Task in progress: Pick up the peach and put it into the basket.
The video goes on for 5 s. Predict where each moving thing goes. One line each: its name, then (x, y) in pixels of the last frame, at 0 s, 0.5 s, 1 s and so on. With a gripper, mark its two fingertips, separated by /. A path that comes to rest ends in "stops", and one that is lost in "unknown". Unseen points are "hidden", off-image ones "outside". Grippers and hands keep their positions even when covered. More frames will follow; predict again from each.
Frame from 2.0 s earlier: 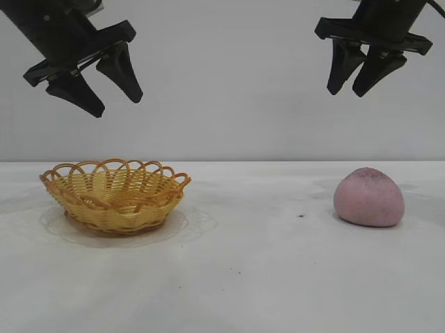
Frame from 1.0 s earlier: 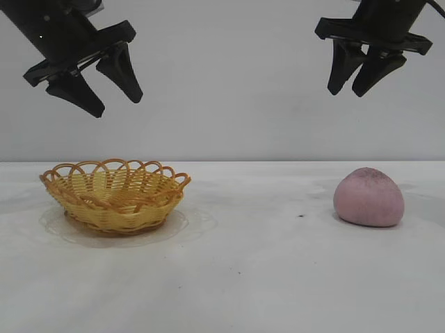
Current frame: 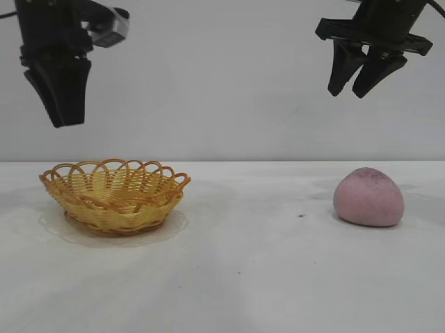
yellow wicker basket: (115, 196) (114, 194) (115, 188) (144, 178) (196, 134) (233, 146) (252, 169) (250, 192) (225, 192) stops
left gripper: (63, 126)/(75, 123) (80, 160)/(90, 161) (93, 177)/(99, 180) (108, 163)/(112, 164) (130, 124)/(136, 121) (153, 154)/(161, 148) (172, 171)/(181, 165) (170, 195)/(180, 188) (148, 195)/(159, 188) (134, 201)/(169, 181) outside

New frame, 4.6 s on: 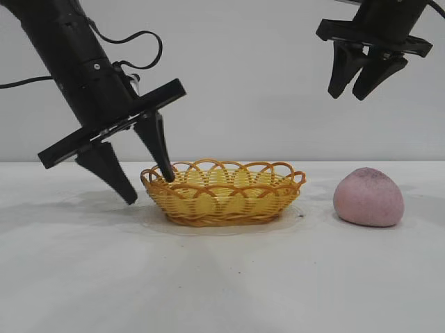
right gripper: (334, 97)/(359, 99) (334, 98)/(359, 100) (334, 99)/(359, 101) (335, 99)/(360, 102) (335, 100)/(360, 102) (335, 101)/(361, 103) (337, 100)/(362, 103) (343, 94)/(369, 96) (361, 82)/(385, 84) (349, 95)/(369, 94) (345, 148)/(366, 147)

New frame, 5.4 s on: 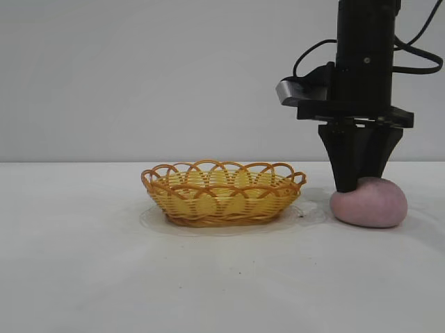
pink peach: (369, 202) (369, 197) (339, 126) (269, 123) (227, 153) (223, 173) (216, 185) stops
right gripper: (346, 191)/(369, 187) (351, 187)/(365, 182) (329, 114)/(341, 109) (262, 108)/(275, 103) (220, 137)/(232, 133) (220, 145)/(235, 142) (244, 144)/(264, 141) (311, 115)/(332, 112) (377, 79)/(400, 77) (430, 9)/(444, 8) outside

